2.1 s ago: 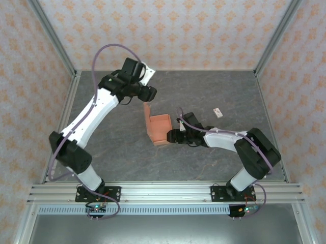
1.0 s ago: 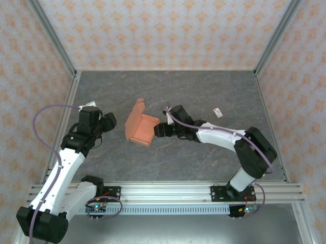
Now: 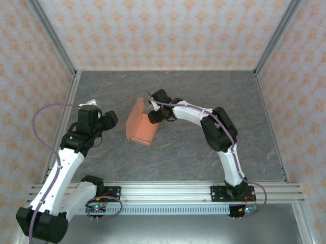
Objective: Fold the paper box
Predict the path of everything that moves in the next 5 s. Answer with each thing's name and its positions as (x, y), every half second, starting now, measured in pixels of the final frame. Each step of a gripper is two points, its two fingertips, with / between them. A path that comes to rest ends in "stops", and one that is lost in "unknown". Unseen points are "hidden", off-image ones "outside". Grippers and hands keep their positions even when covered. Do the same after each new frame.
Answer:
salmon paper box: (142, 124) (141, 119) (154, 117) (163, 117) (165, 117) stops
robot's left gripper: (100, 120)/(113, 115) (101, 119)/(114, 115) (103, 119)/(115, 114) (104, 119)/(116, 115) (110, 119)/(122, 115) (134, 118)/(145, 118) (133, 117)/(145, 117) (133, 117)/(145, 117) (133, 116)/(144, 117) (128, 118)/(141, 118) (126, 118)/(138, 118)
robot's right gripper: (152, 119)/(157, 117) (155, 119)/(159, 118) (168, 119)/(171, 119) (180, 126)/(184, 126) (180, 123)/(189, 123) (218, 113)/(229, 116) (214, 113)/(226, 114) (214, 114)/(222, 113) (215, 114)/(220, 114) (206, 115)/(211, 115) (170, 125)/(174, 124)

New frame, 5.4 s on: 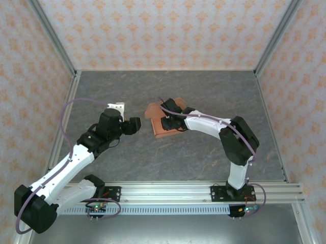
salmon paper box: (166, 118) (166, 118) (166, 118) (166, 118) (166, 118) (166, 116) (166, 113) stops
robot's left gripper: (125, 119)/(138, 119) (125, 119)/(138, 119) (128, 119)/(141, 120) (135, 116)/(147, 122) (137, 112)/(148, 118) (140, 111)/(149, 116) (140, 108)/(149, 114) (136, 104)/(145, 109) (143, 106)/(150, 110) (146, 105)/(150, 107) (150, 104)/(150, 104)
robot's right gripper: (165, 124)/(170, 123) (165, 126)/(172, 124) (173, 114)/(183, 111) (181, 109)/(190, 105) (180, 107)/(188, 103) (180, 106)/(183, 104) stops

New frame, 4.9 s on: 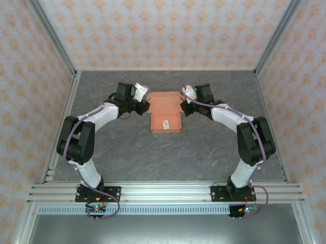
salmon paper box: (166, 112) (167, 109) (168, 109) (168, 112) (169, 114) (170, 116) (170, 117) (169, 119) (169, 121) (167, 123) (167, 123)
robot's left gripper: (149, 105)/(150, 105) (152, 103)/(152, 103) (153, 104)/(153, 104) (153, 108)/(153, 108) (153, 111)/(153, 111) (154, 114)/(154, 114) (153, 115)/(154, 115) (153, 117)/(153, 117) (153, 118)/(153, 118) stops
robot's right gripper: (182, 105)/(182, 105) (182, 102)/(182, 102) (181, 102)/(181, 102) (180, 105)/(180, 105) (180, 106)/(180, 106) (180, 107)/(180, 107) (181, 109)/(181, 109) (181, 111)/(181, 111) (181, 113)/(181, 113) (181, 115)/(181, 115) (180, 117)/(185, 117)

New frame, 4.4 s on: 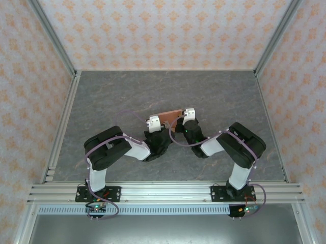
robot's left gripper: (152, 120)/(152, 120) (152, 120)/(152, 120) (150, 120)/(151, 120) (148, 121)/(150, 121) (148, 122)/(150, 122) (148, 122)/(150, 122) (147, 124)/(151, 123) (144, 127)/(152, 127) (145, 132)/(153, 133) (143, 122)/(153, 123) (141, 121)/(150, 120)
robot's right gripper: (181, 115)/(181, 115) (180, 117)/(183, 116) (183, 120)/(189, 119) (188, 120)/(194, 119) (184, 112)/(193, 111) (174, 103)/(184, 104) (173, 111)/(183, 112) (174, 114)/(183, 114) stops

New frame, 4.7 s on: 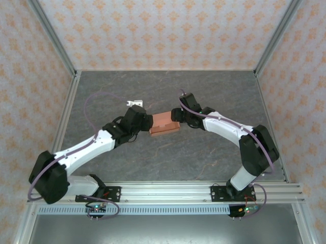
robot's left gripper: (140, 118)/(150, 118) (143, 122)/(152, 121) (144, 127)/(152, 126) (145, 128)/(153, 127) (144, 126)/(153, 124) (143, 114)/(154, 114) (154, 105)/(164, 106) (156, 113)/(165, 114) (154, 118)/(163, 118) (153, 120)/(163, 119) (151, 121)/(160, 121)
robot's right gripper: (174, 115)/(184, 115) (175, 117)/(184, 117) (176, 121)/(184, 121) (175, 122)/(183, 122) (176, 121)/(185, 120) (176, 131)/(185, 131) (167, 142)/(174, 142) (170, 132)/(177, 133) (174, 128)/(181, 130) (175, 131)/(179, 134) (175, 127)/(176, 128)

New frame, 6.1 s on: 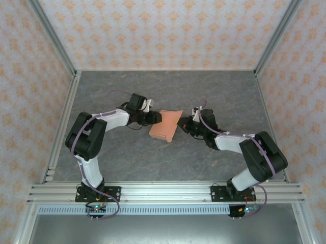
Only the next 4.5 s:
salmon paper box: (166, 125) (170, 124) (173, 123) (174, 124) (174, 124) (174, 124) (175, 123) (173, 120) (170, 119) (170, 119)
robot's left gripper: (156, 122)/(162, 120) (157, 121)/(163, 119) (160, 127)/(167, 126) (149, 120)/(159, 119) (156, 130)/(169, 137) (165, 127)/(177, 134) (167, 128)/(175, 133) (165, 127)/(171, 131) (162, 117)/(166, 122) (158, 122)/(160, 129)
robot's right gripper: (176, 122)/(176, 122) (176, 119)/(176, 119) (174, 117)/(174, 117) (175, 117)/(175, 117) (175, 117)/(175, 117) (175, 117)/(175, 117) (176, 117)/(176, 117) (184, 114)/(188, 116) (192, 110)/(198, 107) (190, 118)/(194, 113)

